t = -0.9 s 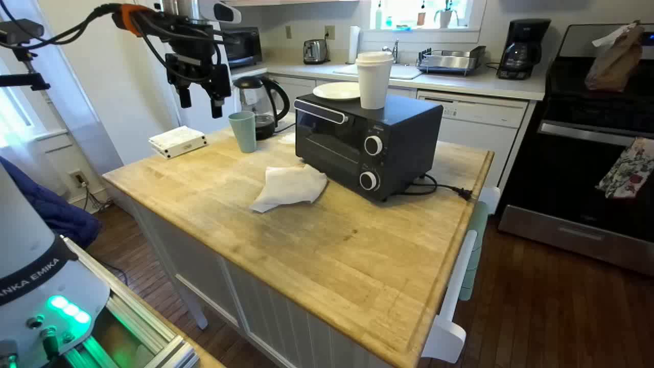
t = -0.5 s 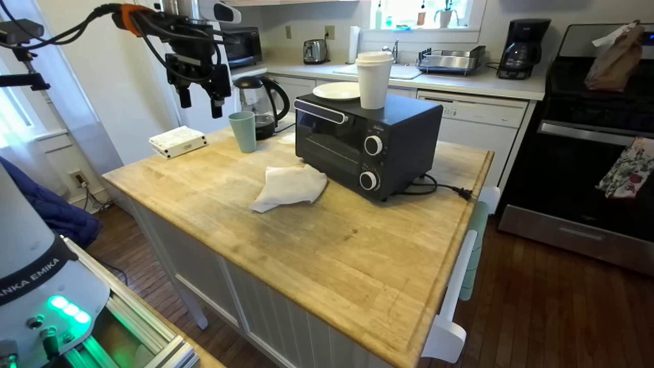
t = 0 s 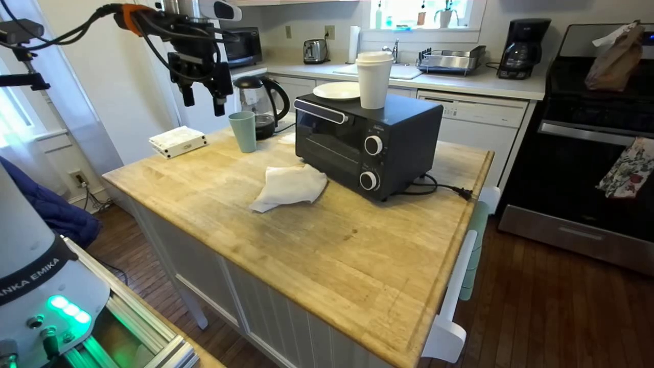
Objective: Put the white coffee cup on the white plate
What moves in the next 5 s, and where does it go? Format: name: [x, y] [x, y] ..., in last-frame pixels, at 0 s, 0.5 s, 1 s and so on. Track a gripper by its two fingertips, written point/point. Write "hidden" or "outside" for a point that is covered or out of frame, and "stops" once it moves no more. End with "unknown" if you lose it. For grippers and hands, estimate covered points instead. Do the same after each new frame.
gripper: [220, 115]/[193, 107] [270, 76]/[246, 73] [345, 32]/[322, 34] [380, 30]/[362, 28] [384, 41]/[368, 36] [385, 40]/[372, 31] [390, 54]/[379, 46] [396, 60]/[385, 51] [396, 55]/[386, 47] stops

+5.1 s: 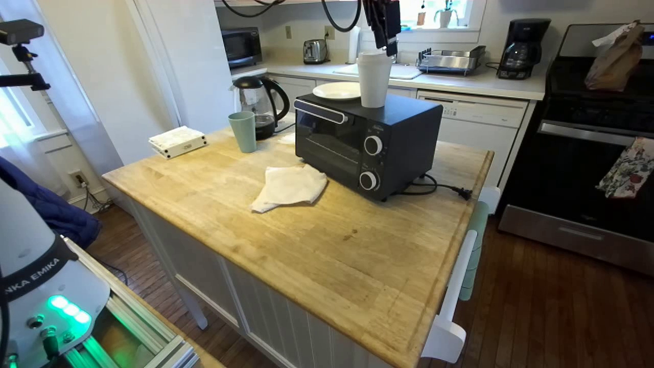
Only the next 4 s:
white coffee cup: [375, 79] [375, 79] [375, 79] [377, 79] [378, 79] [358, 68] [337, 57] [339, 64] [339, 68]
gripper: [392, 54]/[382, 47] [391, 60]/[381, 53] [392, 60]/[382, 53] [389, 60]/[384, 57] [386, 58]/[386, 57] [370, 26]/[370, 26] [344, 35]/[344, 35] [346, 42]/[345, 42] [347, 52]/[345, 51]

